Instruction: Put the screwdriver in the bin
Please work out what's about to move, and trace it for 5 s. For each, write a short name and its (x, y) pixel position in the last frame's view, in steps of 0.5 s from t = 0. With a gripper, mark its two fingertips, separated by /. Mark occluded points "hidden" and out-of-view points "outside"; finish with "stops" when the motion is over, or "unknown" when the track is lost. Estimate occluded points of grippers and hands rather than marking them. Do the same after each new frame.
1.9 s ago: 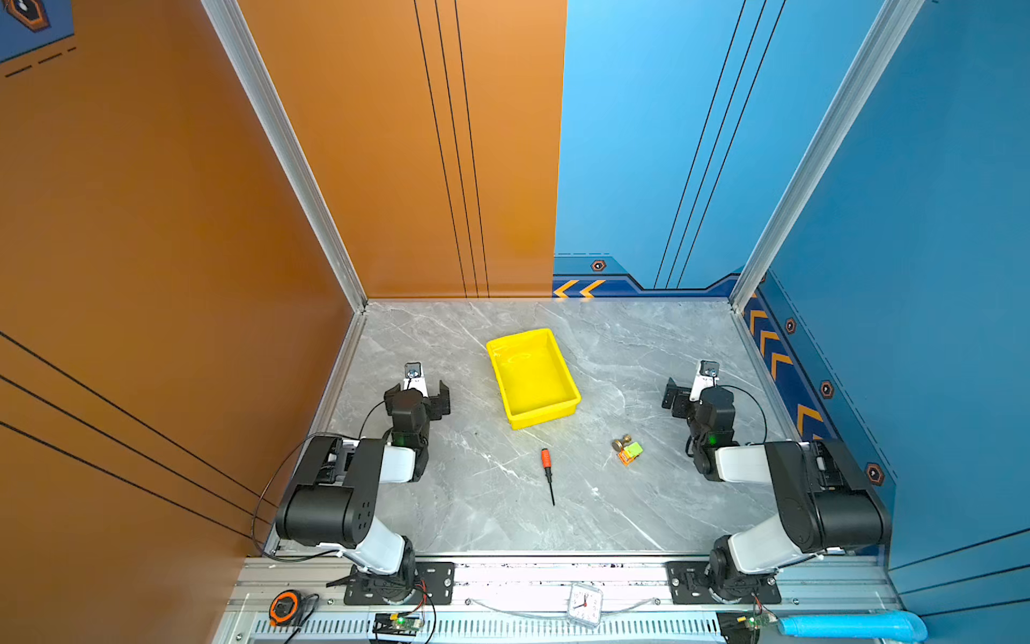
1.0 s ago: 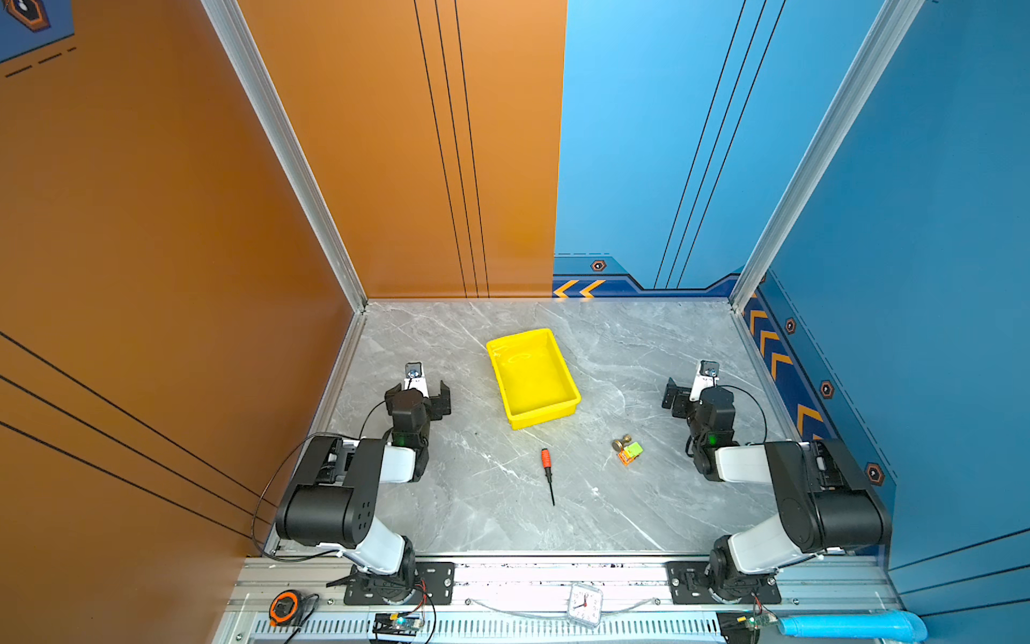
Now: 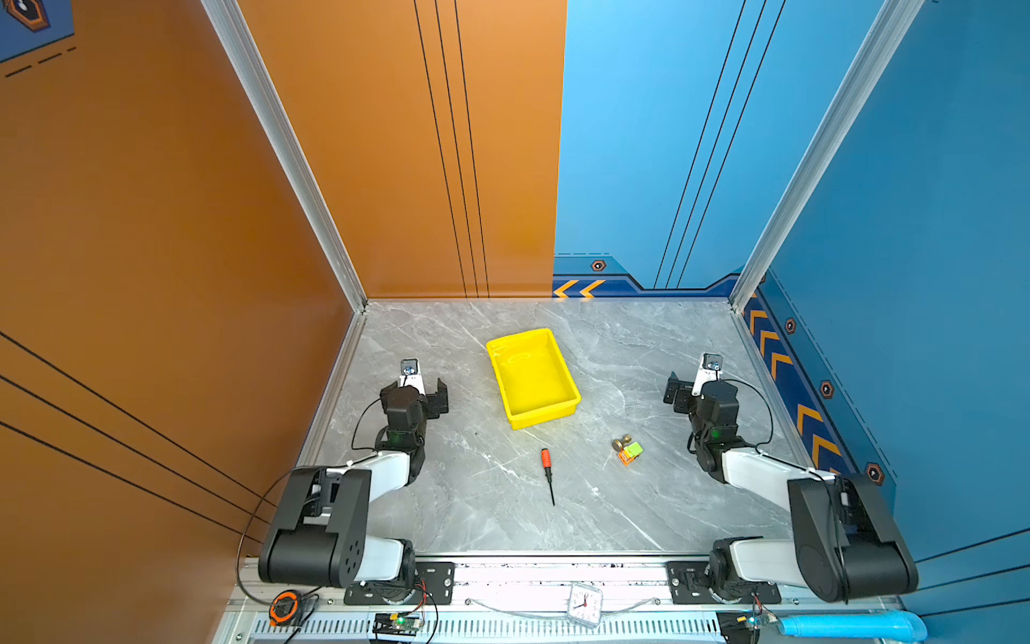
screwdriver with orange-red handle: (549, 473) (549, 473) (549, 473) (549, 473) (549, 473) (549, 473) (549, 473) (550, 473) (552, 473) (548, 428) (545, 383)
left gripper: (394, 382)/(441, 380) (394, 380)/(441, 378) (423, 396)/(464, 402) (439, 417)/(478, 424) (448, 430)/(485, 436) (446, 430)/(483, 436) (446, 430)/(483, 436) (446, 430)/(483, 436) (446, 430)/(483, 436) (449, 415)/(486, 421) (452, 399)/(489, 406)
right gripper: (673, 374)/(718, 378) (660, 369)/(706, 375) (608, 404)/(650, 401) (567, 434)/(604, 426) (539, 455)/(570, 444) (534, 459)/(560, 451) (538, 457)/(552, 454) (538, 459)/(549, 454) (538, 459)/(549, 454) (535, 413)/(547, 409) (533, 368)/(544, 365)

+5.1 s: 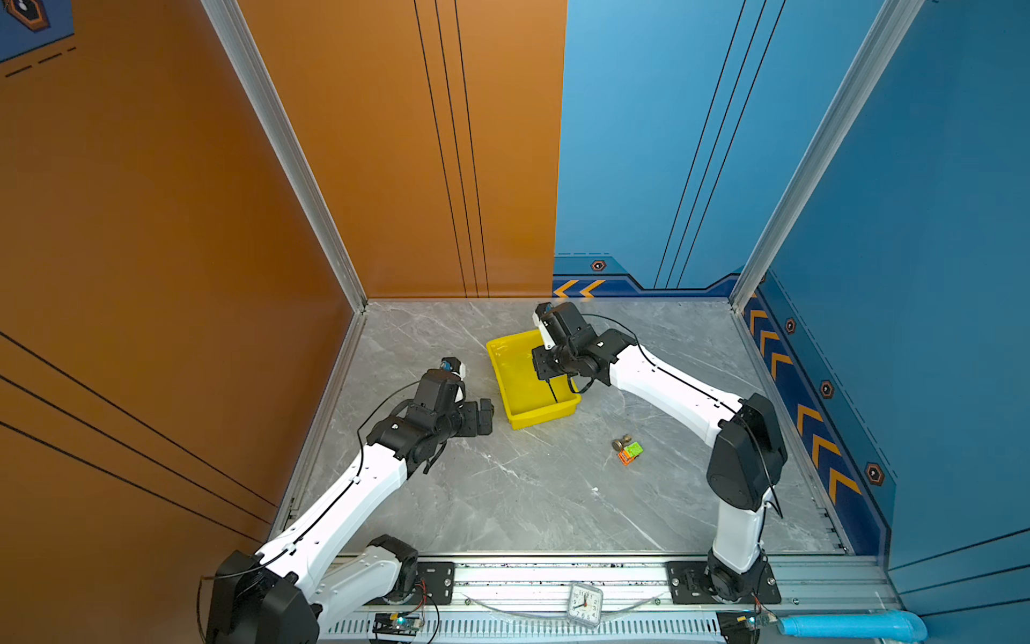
left gripper: (452, 396)/(489, 402) (459, 393)/(494, 400) (466, 390)/(500, 397) (472, 388)/(505, 395) (475, 387)/(508, 397) (477, 387)/(512, 399) (464, 391)/(501, 402) (439, 397)/(479, 406) (415, 404)/(458, 410) (407, 401)/(451, 404) (404, 394)/(448, 395)
right gripper: (533, 359)/(544, 356) (528, 361)/(539, 358) (522, 362)/(534, 359) (518, 364)/(530, 361) (518, 367)/(532, 364) (518, 369)/(535, 366) (548, 373)/(571, 371) (597, 377)/(631, 376) (647, 381)/(690, 382) (661, 382)/(706, 384) (667, 383)/(711, 386)

